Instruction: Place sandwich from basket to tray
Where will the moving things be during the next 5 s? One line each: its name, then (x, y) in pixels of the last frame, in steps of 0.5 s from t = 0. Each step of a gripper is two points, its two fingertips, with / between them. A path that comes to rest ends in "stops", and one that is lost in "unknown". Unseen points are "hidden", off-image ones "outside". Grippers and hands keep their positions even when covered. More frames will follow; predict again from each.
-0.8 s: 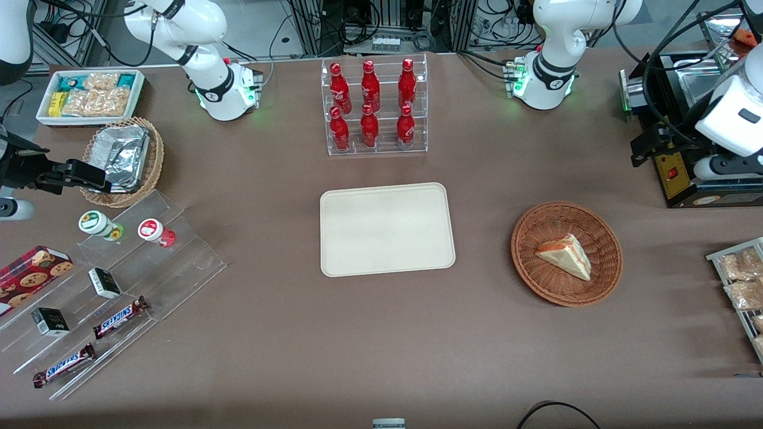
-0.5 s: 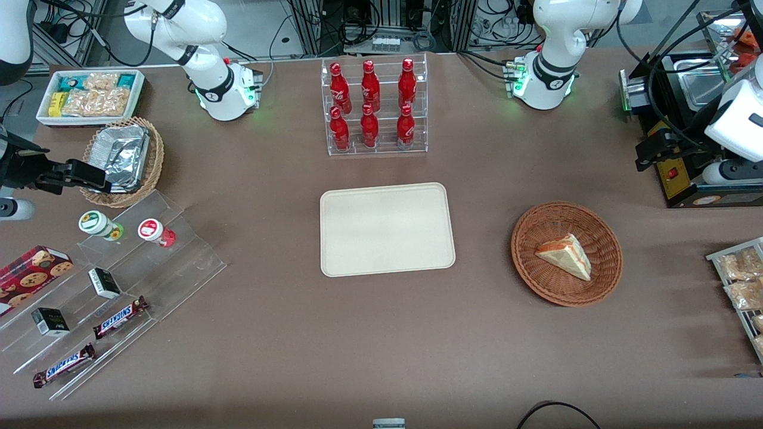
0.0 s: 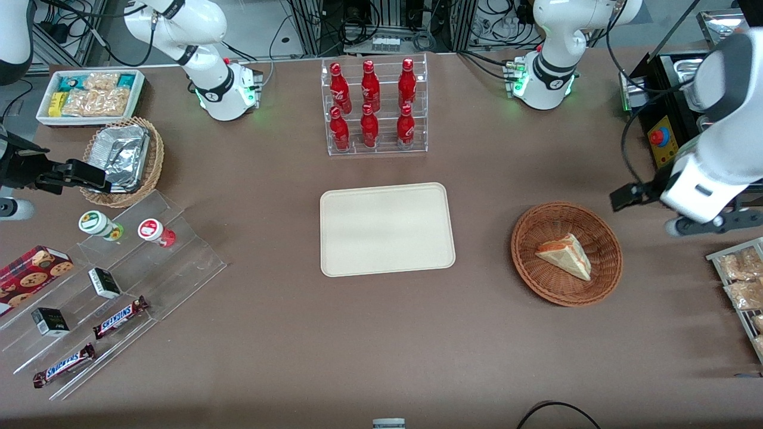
triangular sandwich: (566, 255) (566, 255) (566, 255) (566, 255) (566, 255) (563, 252) (531, 247) (462, 238) (408, 228) (388, 222) (387, 222)
gripper: (616, 207)/(660, 201) (584, 239)/(615, 222) (569, 246)/(591, 224) (563, 253)/(582, 230) (560, 256)/(571, 238) (561, 252)/(567, 244) (536, 231)/(542, 227) (447, 219)/(454, 217) (401, 213)/(408, 212) (385, 210)/(391, 209) (377, 212)/(396, 209)

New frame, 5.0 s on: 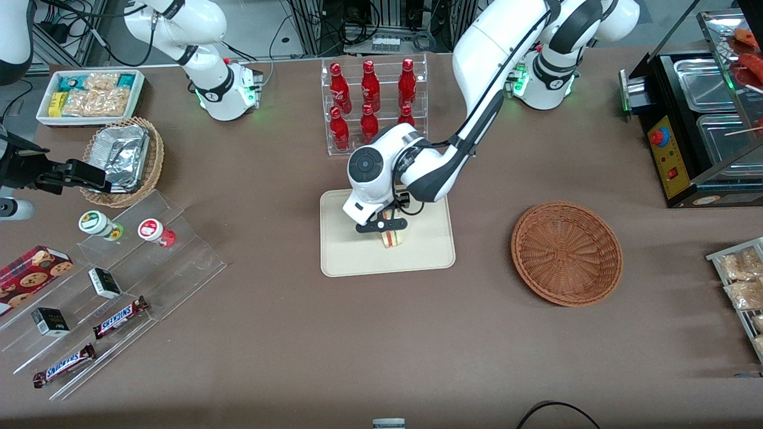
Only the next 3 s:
gripper: (375, 212)/(397, 209) (377, 204)/(412, 199) (439, 193)/(480, 180) (531, 182)/(577, 168) (622, 149)/(674, 139) (639, 138)/(693, 131) (643, 140)/(694, 135)

